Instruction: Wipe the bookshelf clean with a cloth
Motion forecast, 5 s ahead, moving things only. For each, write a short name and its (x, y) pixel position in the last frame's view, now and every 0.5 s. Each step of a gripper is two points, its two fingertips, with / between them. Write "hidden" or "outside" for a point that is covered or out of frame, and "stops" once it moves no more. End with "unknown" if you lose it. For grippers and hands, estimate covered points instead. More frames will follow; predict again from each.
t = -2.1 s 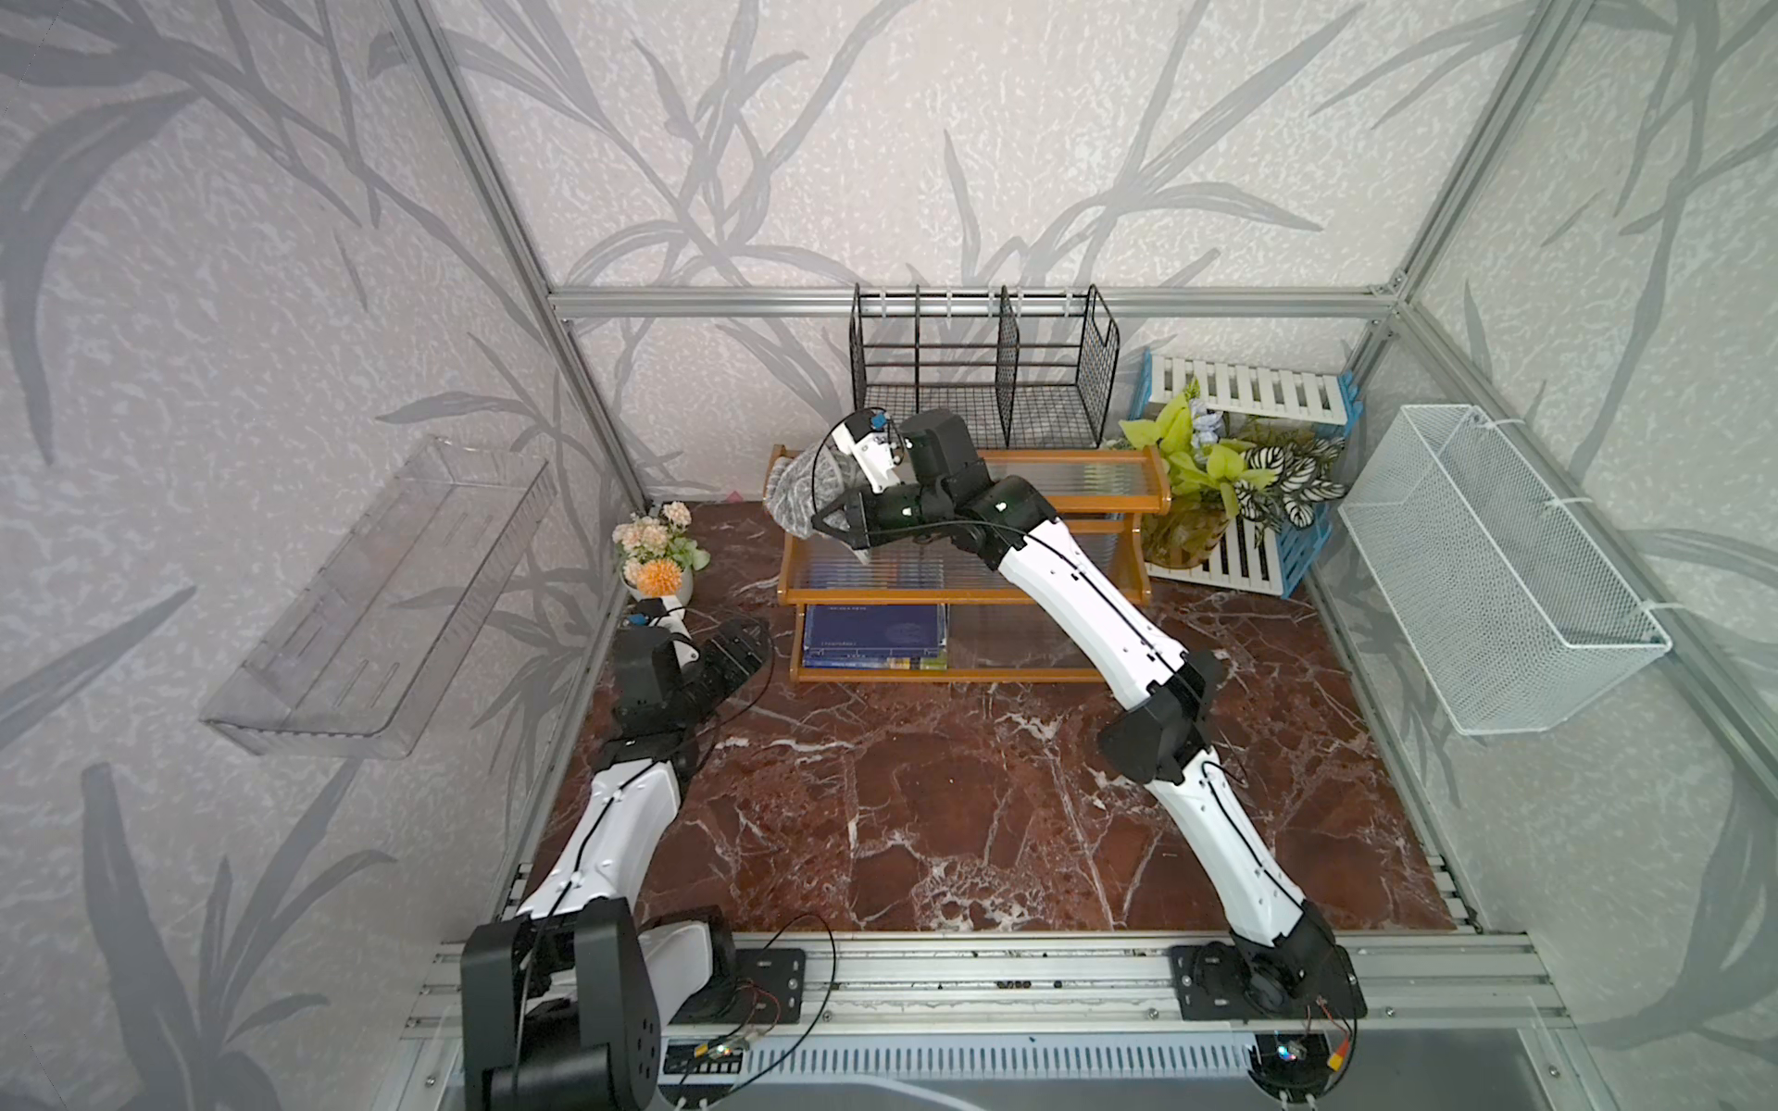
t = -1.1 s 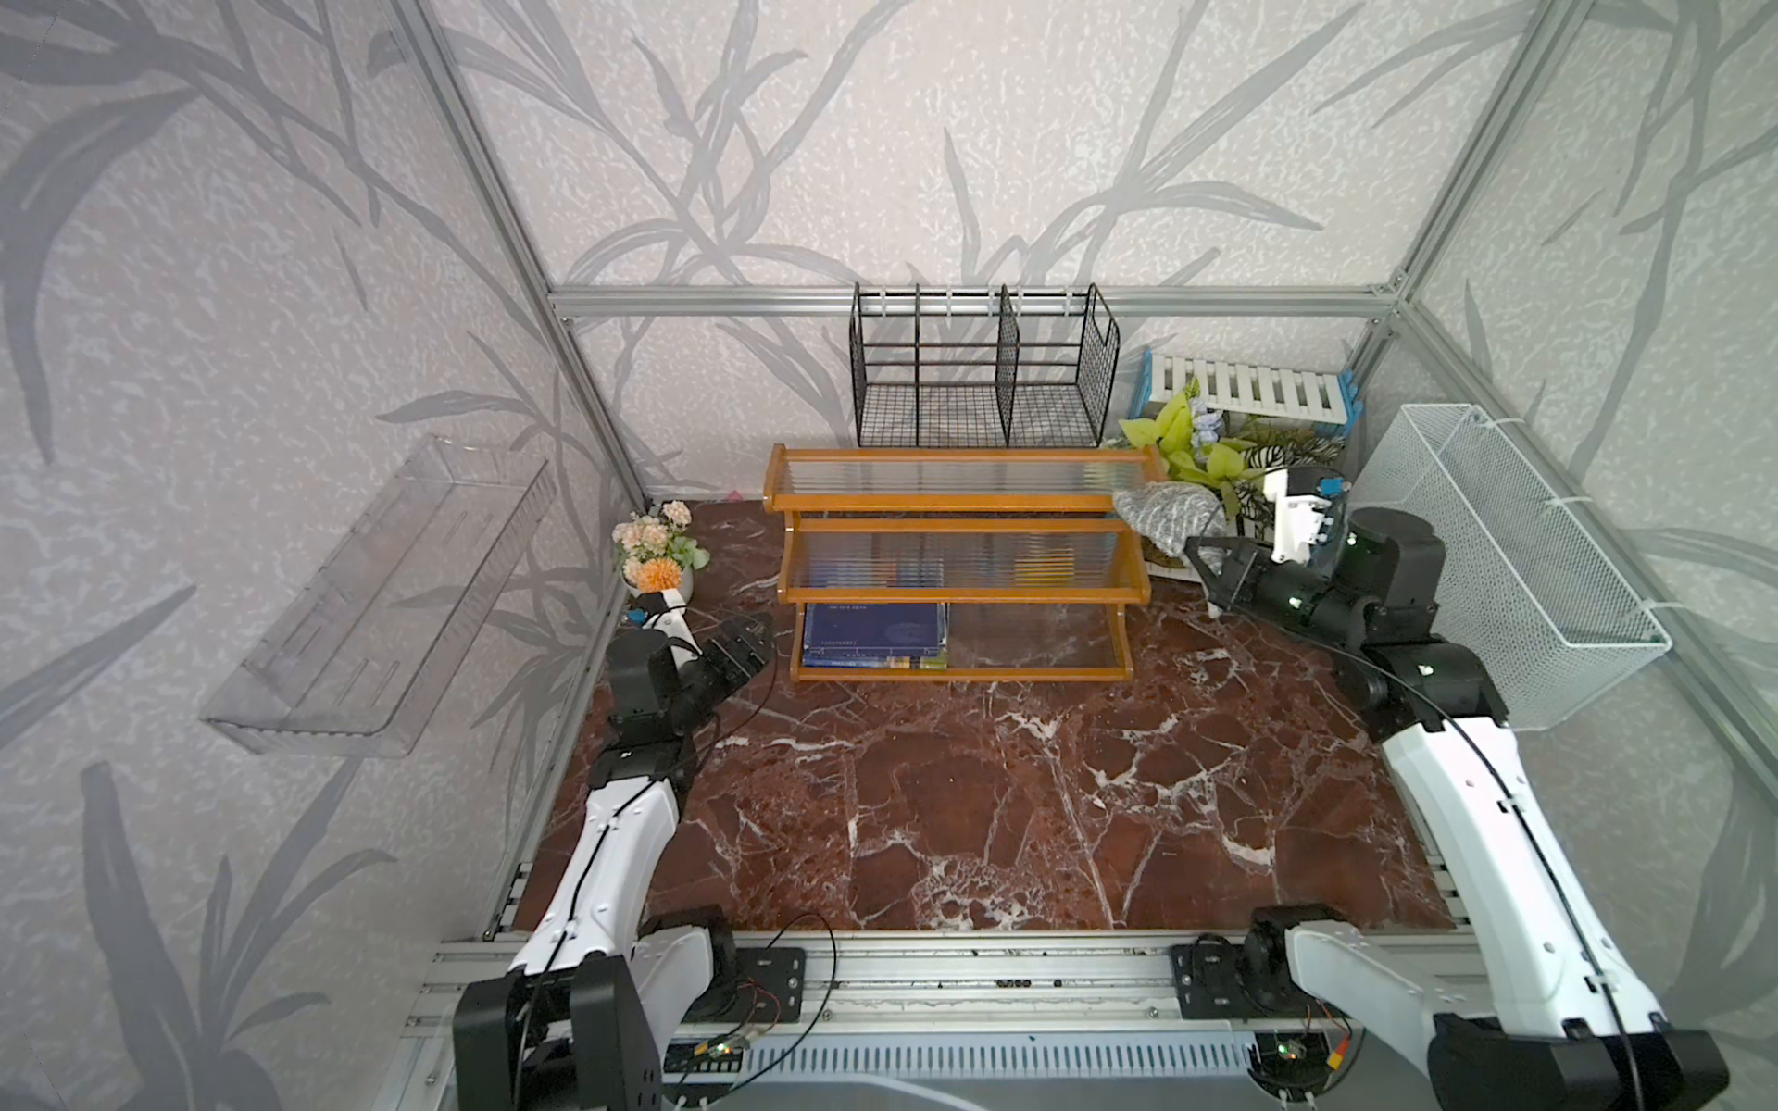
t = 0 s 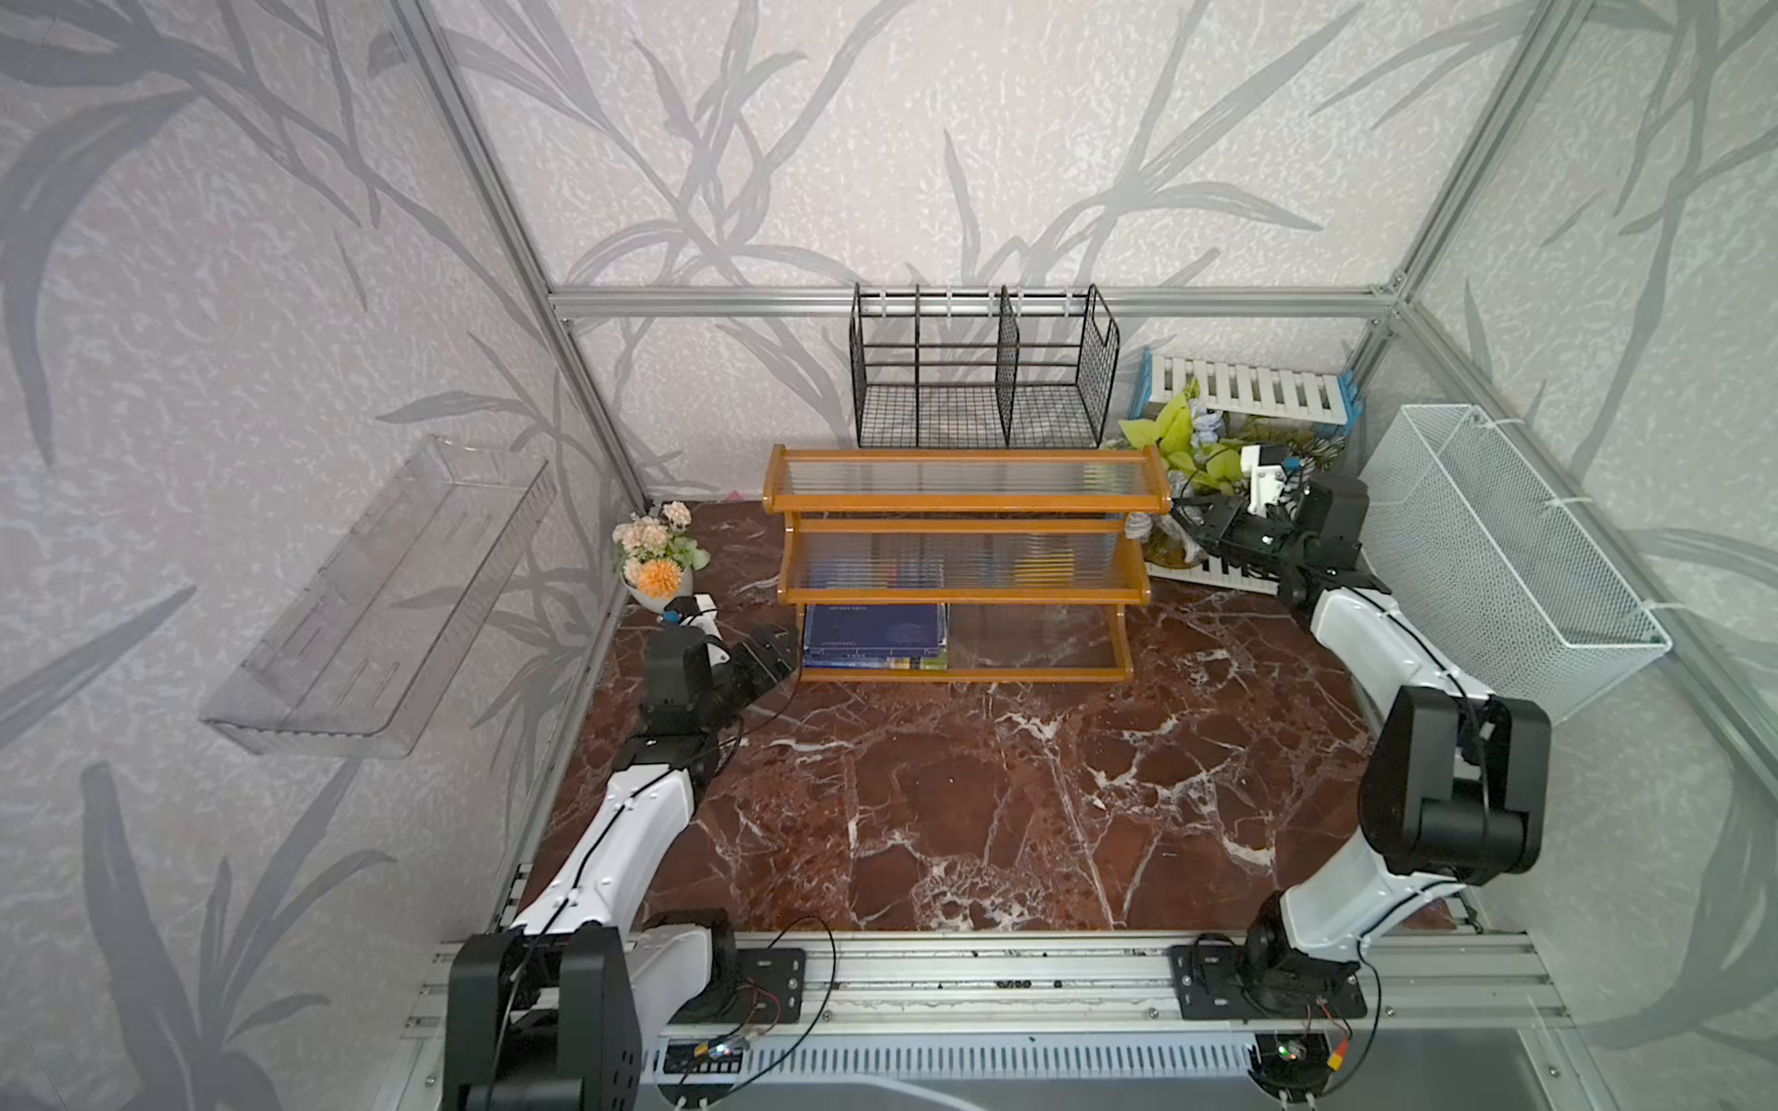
grey striped cloth: (1170, 525) (1175, 500) (1190, 474) (1199, 467) (1136, 539) (1034, 661) (954, 781) (951, 814) (925, 784) (802, 671) (713, 557)
robot's left gripper: (758, 658)/(795, 630) (763, 656)/(801, 629) (767, 656)/(805, 629) (768, 654)/(806, 627) (764, 647)/(804, 621) (799, 671)/(848, 654) (829, 725)/(879, 711) (885, 791)/(939, 793) (931, 806)/(933, 806) (805, 696)/(808, 695) (700, 576)/(702, 573)
robot's right gripper: (1166, 504)/(1168, 506) (1168, 478)/(1170, 480) (1155, 467)/(1157, 469) (1172, 474)/(1174, 475) (1180, 496)/(1183, 496) (1017, 696)/(1020, 694) (948, 774)/(974, 760) (1009, 761)/(1043, 744) (1026, 768)/(1062, 754) (1035, 762)/(1073, 750) (1052, 754)/(1089, 742)

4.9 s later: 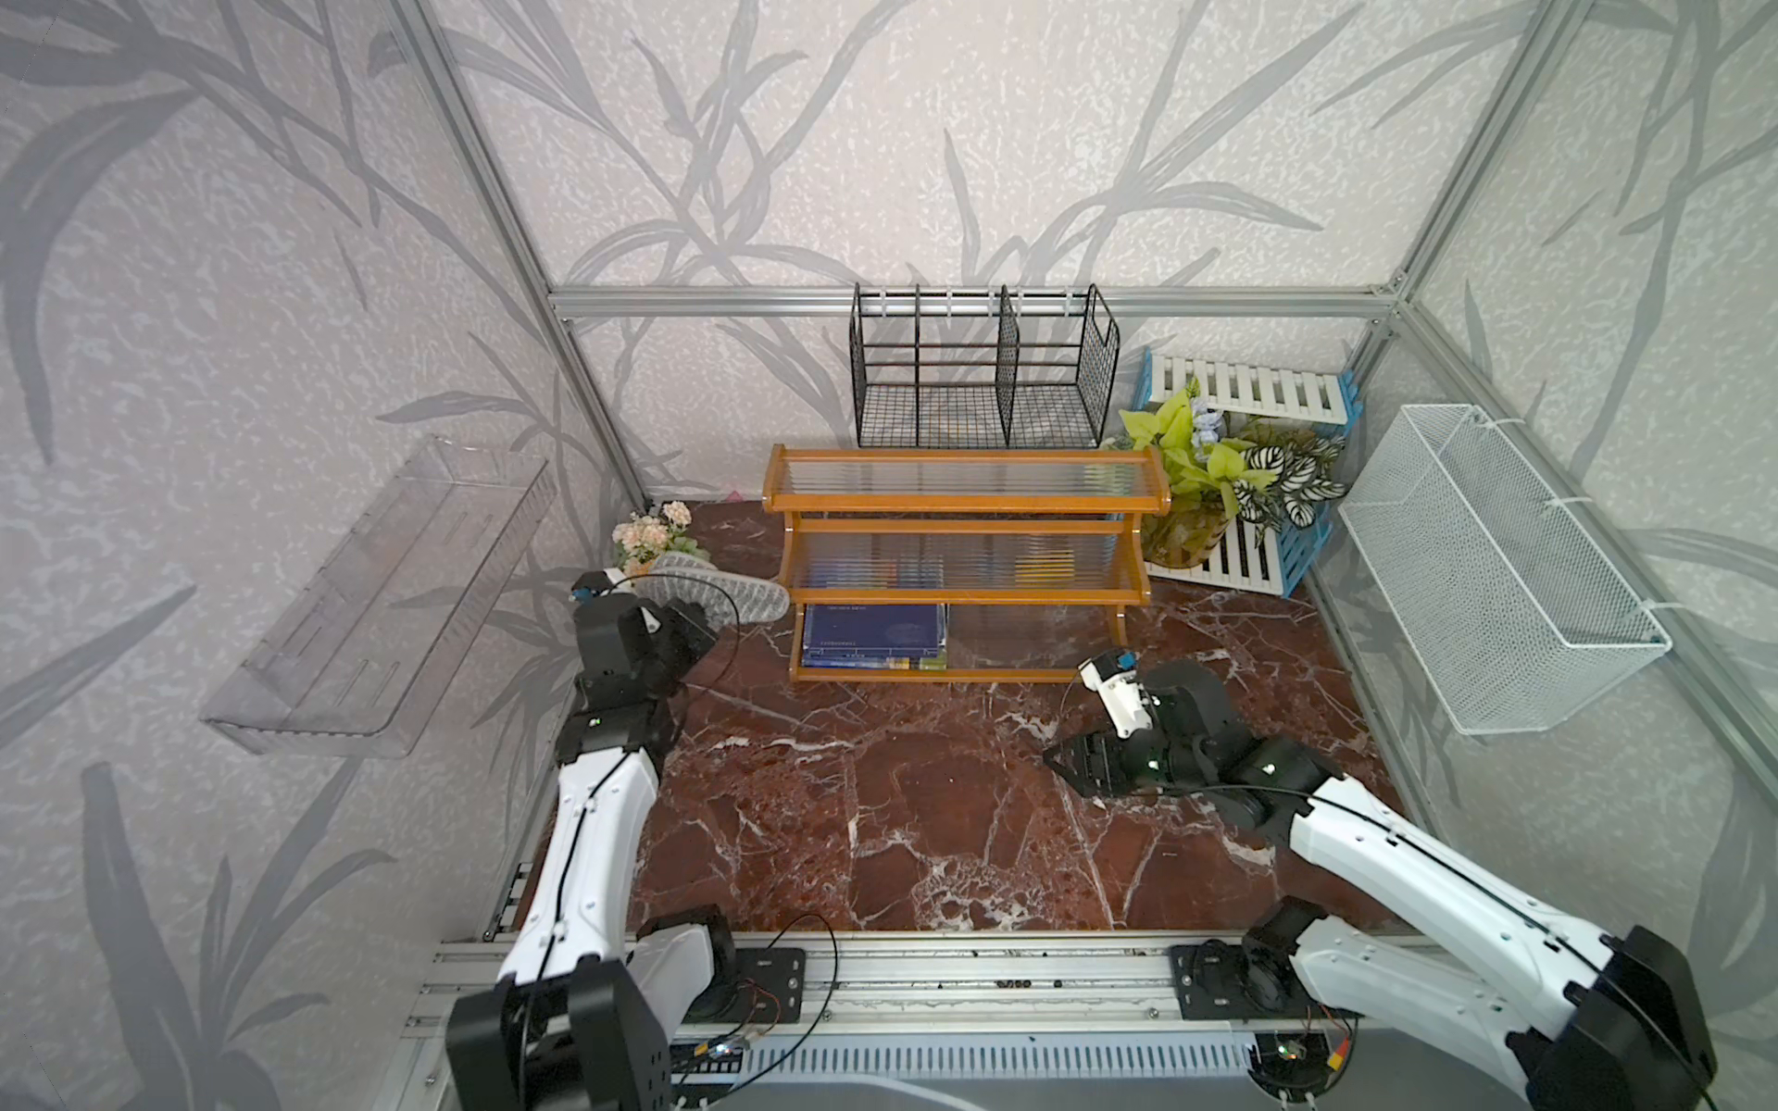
grey striped cloth: (711, 589) (722, 481) (759, 456) (779, 515) (871, 632) (980, 760) (1017, 787) (1003, 790) (992, 795) (924, 802) (869, 813)
robot's left gripper: (698, 612)/(700, 609) (721, 486)/(722, 484) (778, 460)/(780, 458) (765, 507)/(766, 505) (850, 618)/(852, 617) (976, 779)/(982, 780) (968, 766)/(1031, 777) (859, 736)/(923, 725) (816, 738)/(877, 717) (804, 731)/(864, 707) (768, 728)/(827, 697)
robot's right gripper: (1045, 758)/(1083, 745) (1058, 751)/(1097, 742) (1058, 751)/(1097, 743) (1063, 749)/(1101, 741) (1081, 738)/(1124, 732) (1094, 734)/(1146, 730) (1073, 764)/(1127, 763) (992, 799)/(1046, 790) (990, 803)/(1010, 798) (908, 808)/(912, 806) (871, 824)/(907, 804)

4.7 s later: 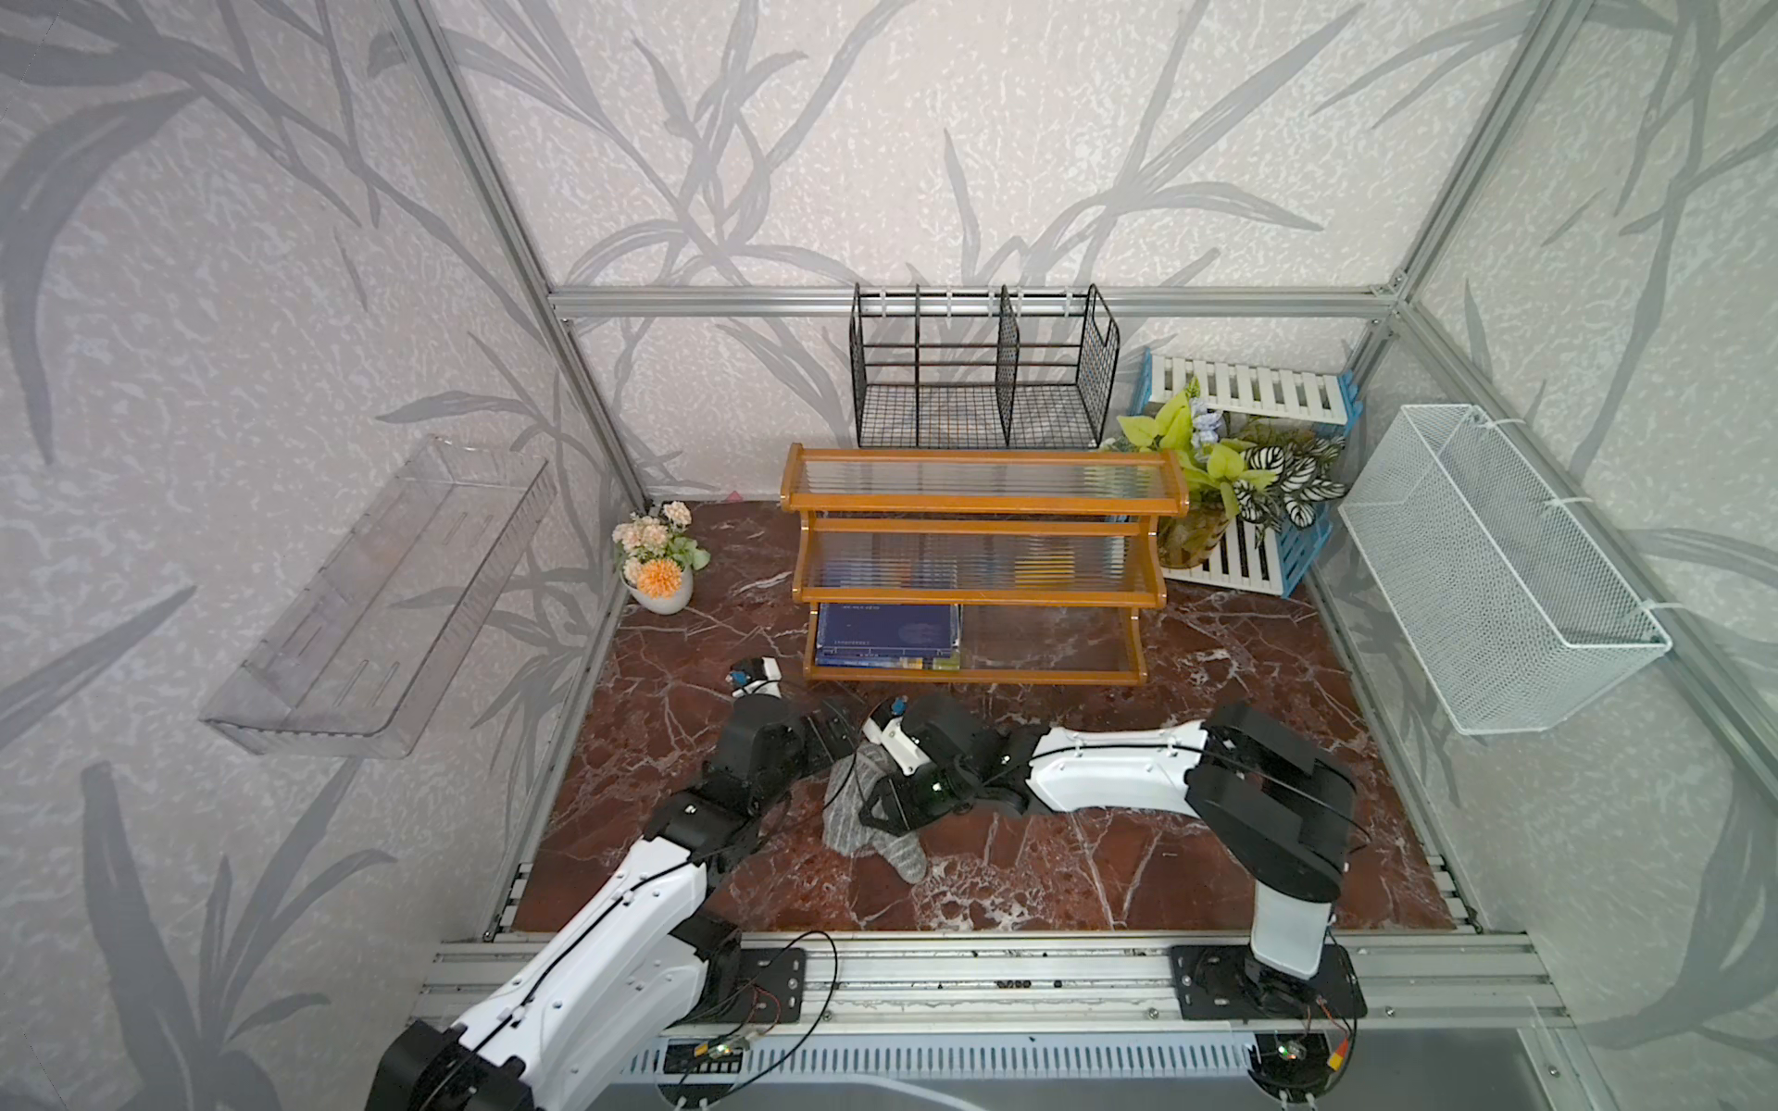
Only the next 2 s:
robot's left gripper: (792, 731)/(852, 705) (735, 724)/(794, 687) (675, 681)/(742, 643) (659, 691)/(728, 660) (695, 650)/(767, 640)
robot's right gripper: (860, 819)/(876, 812) (930, 757)/(973, 739) (1215, 645)/(1290, 675) (1219, 656)/(1289, 681) (1180, 644)/(1247, 653)

